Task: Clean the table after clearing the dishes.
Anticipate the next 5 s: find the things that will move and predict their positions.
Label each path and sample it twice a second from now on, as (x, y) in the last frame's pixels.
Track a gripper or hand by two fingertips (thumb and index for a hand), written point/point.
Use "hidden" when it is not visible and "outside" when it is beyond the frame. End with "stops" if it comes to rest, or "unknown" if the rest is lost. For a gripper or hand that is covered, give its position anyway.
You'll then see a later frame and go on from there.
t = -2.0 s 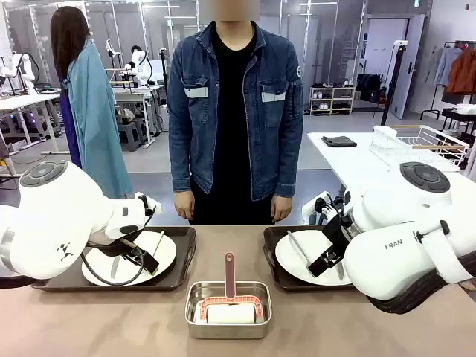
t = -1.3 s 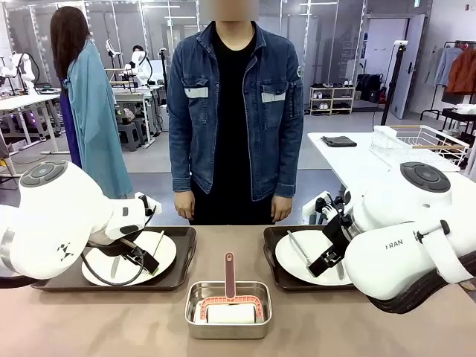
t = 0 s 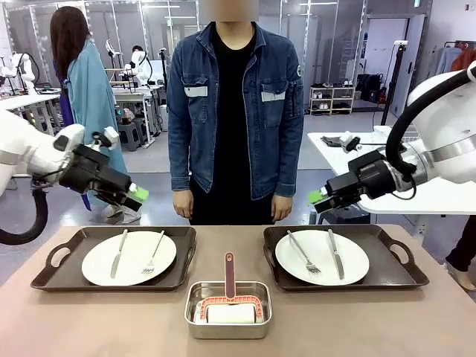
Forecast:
dark brown tray: (343, 258) (343, 258) (343, 258) (343, 258) (343, 258) (343, 258) (343, 258) (343, 258) (341, 256) (333, 236) (322, 192)
white plate: (322, 257) (322, 257) (322, 257) (322, 257) (322, 257) (322, 257) (322, 257) (322, 257) (321, 255) (316, 236) (317, 192)
silver fork: (303, 254) (303, 254) (303, 254) (303, 254) (303, 254) (303, 254) (303, 254) (303, 254) (302, 252) (299, 235) (307, 196)
silver knife: (336, 254) (336, 254) (336, 254) (336, 254) (336, 254) (336, 254) (336, 254) (336, 254) (335, 252) (328, 233) (321, 188)
hand on the left: (192, 213)/(190, 219) (192, 213)/(190, 219) (193, 213)/(190, 219) (193, 213)/(190, 219) (192, 215)/(190, 221) (191, 216)/(190, 221) (213, 219)/(213, 227) (243, 226)/(242, 238) (270, 238)/(265, 260) (274, 223)/(269, 246) (298, 185)/(300, 210)
hand on the right: (272, 216)/(274, 222) (271, 216)/(273, 222) (271, 216)/(273, 222) (271, 216)/(273, 222) (271, 216)/(273, 222) (270, 216)/(272, 222) (323, 211)/(327, 218) (381, 212)/(388, 222) (400, 232)/(409, 248) (378, 212)/(386, 225) (331, 165)/(344, 175)
robot's left gripper: (148, 199)/(142, 208) (116, 185)/(126, 206) (127, 183)/(136, 203) (109, 201)/(118, 220) outside/(13, 240) outside outside stops
robot's right gripper: (314, 210)/(308, 199) (321, 207)/(321, 185) (316, 207)/(316, 186) (344, 207)/(346, 185) (439, 210)/(444, 186) outside stops

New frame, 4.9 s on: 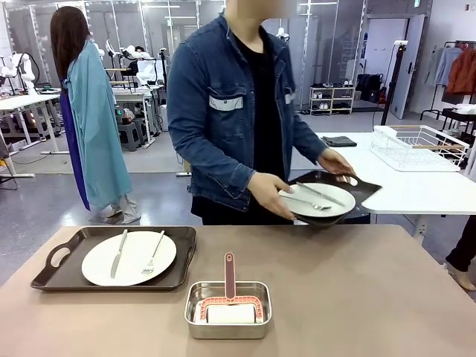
dark brown tray: (324, 199) (319, 168) (333, 157) (348, 156) (357, 158) (357, 158) (357, 158) (357, 158) (357, 158) (357, 158) hidden
white plate: (316, 199) (322, 169) (335, 159) (349, 157) (358, 158) (358, 158) (358, 158) (358, 158) (358, 158) (358, 158) hidden
silver fork: (305, 202) (317, 173) (333, 161) (348, 159) (357, 161) (356, 156) (350, 137) (347, 124) hidden hidden (382, 118)
silver knife: (321, 194) (323, 166) (334, 156) (347, 155) (355, 156) (355, 156) (355, 156) (355, 156) hidden hidden hidden
dark grey cloth: (338, 141) (338, 141) (338, 141) (338, 141) hidden hidden hidden (350, 121) hidden hidden hidden
hand on the left: (294, 191)/(293, 218) (317, 163)/(323, 183) (340, 153)/(344, 169) (361, 154)/(363, 166) (368, 155)/(368, 164) (358, 151)/(354, 156) (357, 135)/(352, 141) (354, 123)/(350, 130) outside outside (385, 116)/(385, 120)
hand on the right: (337, 171)/(350, 181) (313, 145)/(324, 153) (315, 136)/(325, 140) (331, 130)/(339, 135) (338, 131)/(346, 135) outside outside (353, 116)/(360, 121) outside outside outside
robot's right gripper: outside outside outside (391, 153)/(382, 134) (309, 136)/(298, 132) (258, 166)/(252, 170) (249, 197)/(249, 205) (249, 193)/(249, 201) (239, 214)/(239, 222) (228, 239)/(228, 246) (224, 253)/(227, 257)

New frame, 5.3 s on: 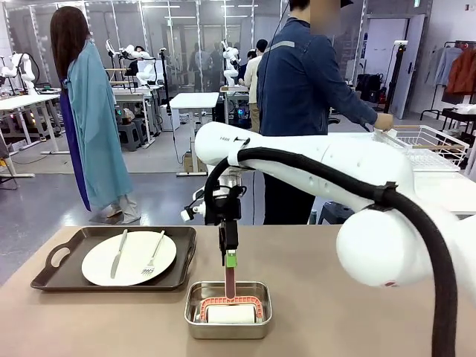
pink lint roller: (231, 297) (231, 297) (231, 297) (231, 298) (231, 294) (234, 250) (239, 197) (268, 208) (304, 234) (314, 241) (310, 238)
silver knife: hidden hidden (347, 152) (342, 134) (343, 126) (351, 123) (360, 122) (370, 127) (380, 133) hidden hidden
dark grey cloth: (332, 120) hidden hidden hidden (349, 124) hidden hidden hidden (331, 126) (336, 126) (341, 126)
hand on the left: (389, 127)/(385, 132) (370, 144)/(363, 149) (360, 149)/(354, 153) (357, 126)/(352, 134) (345, 124)/(341, 133) (353, 123)/(350, 132) (365, 121)/(364, 130) (376, 125)/(374, 135) (386, 131)/(382, 141) (377, 144)/(374, 155) (362, 150)/(360, 160)
robot's right gripper: (227, 265)/(231, 266) (225, 273)/(229, 271) (228, 278)/(229, 277) (230, 277)/(230, 277) (231, 274)/(231, 273) (233, 239)/(232, 239) (252, 179)/(248, 176) (275, 179)/(272, 175) (314, 213)/(311, 208) (341, 241)/(338, 236) (332, 228)/(329, 223)

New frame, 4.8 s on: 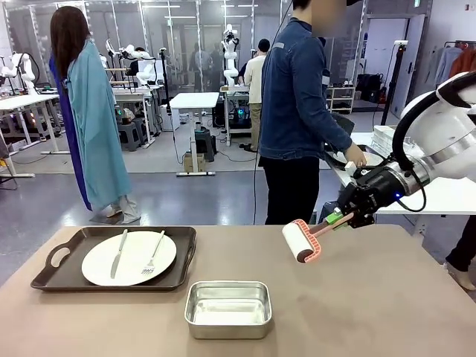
pink lint roller: (309, 237) (311, 239) (295, 245) (290, 254) (289, 261) (295, 265) (321, 267) (361, 268) (371, 267) (380, 267) (385, 266)
white plate: (358, 157) (355, 146) (352, 136) (349, 133) (351, 130) (360, 126) (387, 120) (440, 110) (437, 120) (435, 129) (434, 135)
hand on the left: (363, 155)/(363, 166) (362, 142)/(357, 150) (357, 133)/(351, 141) (350, 127)/(346, 138) (350, 125)/(347, 136) (359, 124)/(354, 134) (388, 117)/(384, 128) (444, 102)/(443, 112) (443, 105)/(442, 114) (443, 108)/(440, 116) (405, 129)/(402, 135)
robot's right gripper: (331, 228)/(328, 223) (333, 228)/(330, 223) (315, 237)/(311, 233) (305, 243)/(300, 239) (304, 250)/(298, 246) (309, 253)/(303, 250) (334, 256)/(328, 253) (379, 254)/(372, 252) (400, 252)/(393, 250) stops

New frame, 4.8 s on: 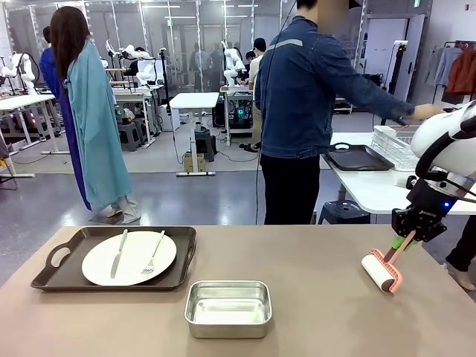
pink lint roller: (385, 266) (385, 266) (385, 266) (396, 250) (404, 233) (404, 218) (407, 221) (401, 215) (349, 209) (254, 234) (234, 252)
hand on the left: (443, 110)/(439, 117) (348, 157)/(346, 163) (303, 184)/(305, 188) (309, 182)/(309, 186) (310, 181)/(308, 185) (283, 185)/(278, 192) (218, 197)/(215, 204) (196, 201)/(194, 208) (206, 208)/(204, 213) (207, 218)/(205, 224) (194, 221)/(191, 227)
hand on the right: outside outside (328, 142)/(335, 135) outside outside (306, 170)/(305, 176) (289, 186)/(289, 192) (277, 203)/(279, 209) (287, 213)/(289, 219) (296, 220)/(298, 226) (277, 222)/(279, 228)
robot's right gripper: (400, 252)/(393, 250) (402, 248)/(395, 246) (402, 249)/(395, 247) (416, 247)/(409, 245) (422, 215)/(414, 214) (422, 200)/(414, 200) (424, 204)/(416, 203) (424, 202)/(416, 202) (358, 178)/(353, 181) (259, 209)/(258, 214) (237, 227)/(236, 232)

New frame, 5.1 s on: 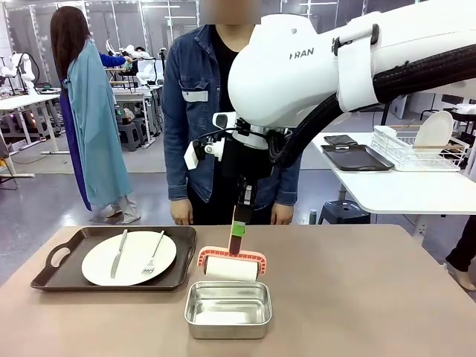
pink lint roller: (233, 254) (234, 269) (227, 279) (228, 285) stops
hand on the left: (191, 222)/(188, 228) (186, 222)/(184, 228) (185, 222)/(183, 228) (181, 222)/(178, 228) (177, 222)/(174, 228) (175, 222)/(172, 228) (178, 222)/(175, 228) (181, 222)/(178, 228) stops
hand on the right: (272, 222)/(274, 228) (269, 222)/(271, 228) (269, 222)/(271, 228) (266, 222)/(268, 228) (263, 222)/(265, 228) (261, 222)/(263, 228) (264, 222)/(266, 228) stops
robot's right gripper: (237, 228)/(236, 233) (237, 242)/(236, 248) (227, 253)/(226, 258) (226, 263)/(225, 267) (231, 259)/(228, 269) (233, 245)/(229, 261) (234, 237)/(230, 254) (234, 237)/(230, 255) (234, 237)/(230, 255) (233, 237)/(229, 254) (248, 209)/(234, 208)

